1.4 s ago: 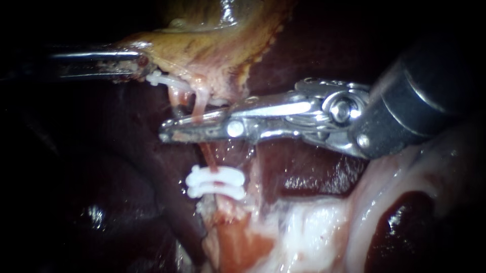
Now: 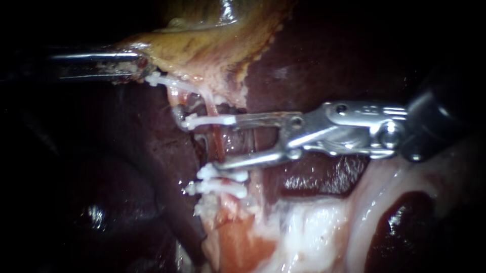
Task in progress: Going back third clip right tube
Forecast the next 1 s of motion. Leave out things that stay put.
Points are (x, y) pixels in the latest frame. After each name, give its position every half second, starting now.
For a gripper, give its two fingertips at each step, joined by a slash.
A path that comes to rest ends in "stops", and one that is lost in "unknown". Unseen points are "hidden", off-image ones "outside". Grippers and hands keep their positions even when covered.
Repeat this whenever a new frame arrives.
white surgical clip: (209, 121) (210, 121) (224, 124)
yellowish gallbladder: (213, 44) (213, 44) (226, 49)
left gripper: (154, 62)/(151, 76) (154, 62)/(151, 76) (177, 77)/(174, 90)
right gripper: (219, 121)/(212, 167) (283, 125)/(283, 178) (296, 124)/(298, 176)

